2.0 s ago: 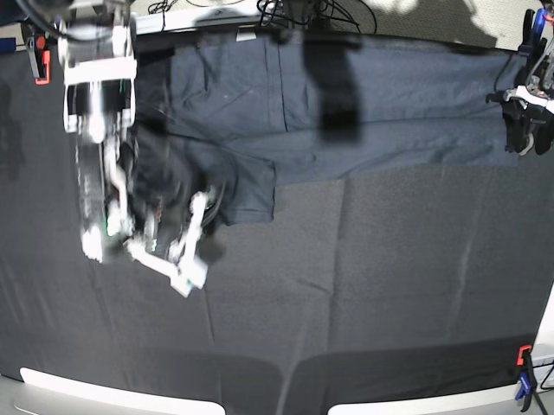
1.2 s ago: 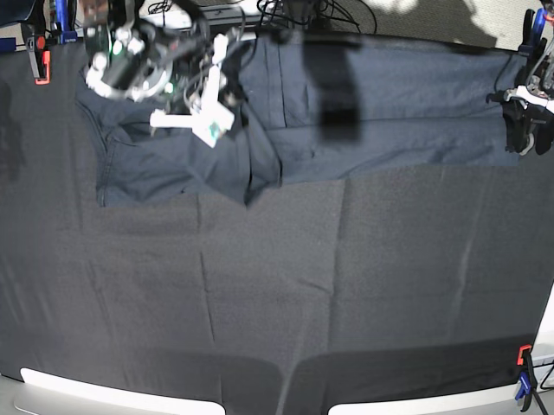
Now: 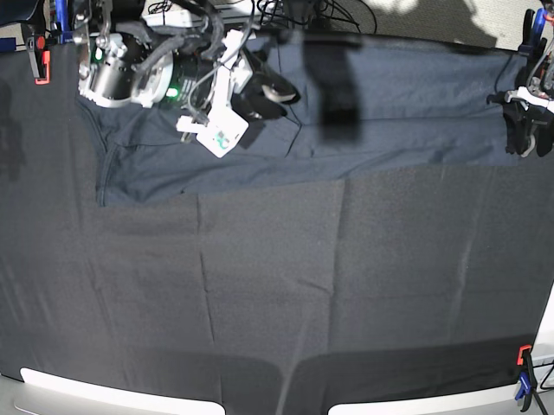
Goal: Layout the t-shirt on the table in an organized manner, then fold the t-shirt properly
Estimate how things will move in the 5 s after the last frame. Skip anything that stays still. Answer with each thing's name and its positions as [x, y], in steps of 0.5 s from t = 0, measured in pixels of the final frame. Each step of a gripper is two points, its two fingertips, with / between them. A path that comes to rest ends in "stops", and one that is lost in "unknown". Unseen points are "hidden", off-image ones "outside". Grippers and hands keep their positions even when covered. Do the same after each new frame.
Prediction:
dark blue t-shirt: [284, 114] [284, 114] [284, 114] [284, 114] [284, 114] [306, 117] [293, 119] [272, 120] [262, 120] stops
robot's left gripper: [538, 157]/[520, 155] [538, 125]/[522, 127] [518, 121]/[504, 122] [506, 125]/[497, 126] [497, 122]/[495, 123] [527, 142]/[526, 142] [497, 164]/[495, 164] [346, 135]/[343, 134] [324, 155]/[313, 150] [345, 174]/[322, 156] [401, 167]/[378, 154]
robot's right gripper: [284, 101]/[273, 118] [229, 133]/[215, 146] [201, 152]/[186, 164] [201, 152]/[187, 164] [201, 152]/[187, 164] [185, 169]/[170, 180] [71, 205]/[54, 209] [71, 208]/[55, 213] [76, 205]/[60, 210] [81, 208]/[64, 212] [107, 174]/[83, 181]

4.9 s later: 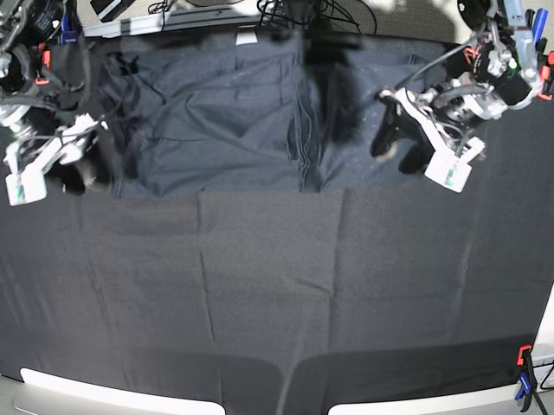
dark blue t-shirt: [262, 120] [264, 120] [268, 121] [273, 121] [268, 127] [277, 131] [318, 128] [339, 129] [354, 128] stops
robot's left gripper: [400, 171]/[376, 157] [400, 163]/[377, 151] [400, 163]/[377, 152] [401, 162]/[379, 151] [403, 161]/[380, 149] [407, 160]/[384, 148] [500, 166]/[478, 161] [506, 149]/[484, 144] stops
robot's right gripper: [102, 188]/[81, 195] [111, 133]/[92, 134] [123, 136]/[108, 135] [161, 130]/[147, 133] [130, 157]/[129, 158] [207, 178]/[206, 178] [327, 154]/[326, 155] [413, 161]/[411, 163] [470, 120]/[460, 138] [462, 149]/[451, 168] [383, 165]/[368, 179]

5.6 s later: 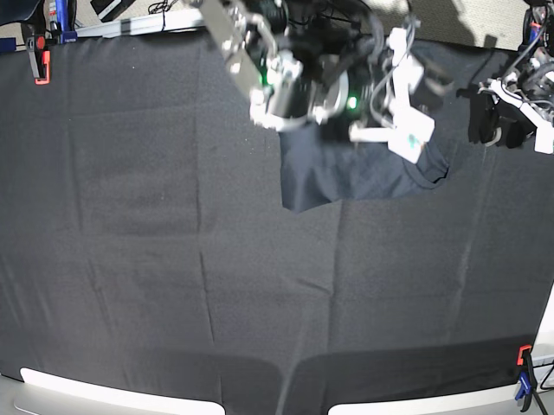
dark blue t-shirt: [357, 125] [357, 125] [357, 125] [357, 125] [357, 125] [358, 127] [364, 140] [377, 166] [374, 165] [371, 164] [369, 163]
robot's left gripper: [505, 149]/[483, 145] [452, 133]/[451, 133] [378, 86]/[377, 86] [406, 69]/[406, 68] [405, 81]/[405, 80] [378, 59]/[377, 58] [408, 104]/[408, 104] [427, 172]/[427, 172] [421, 183]/[421, 183] [481, 121]/[480, 121] [459, 7]/[459, 7]
robot's right gripper: [460, 105]/[450, 122] [339, 225]/[333, 231] [309, 229]/[306, 232] [319, 227]/[316, 229] [322, 232]/[320, 235] [315, 227]/[313, 229] [311, 208]/[310, 209] [308, 148]/[308, 149] [300, 125]/[300, 125] [224, 89]/[223, 89] outside

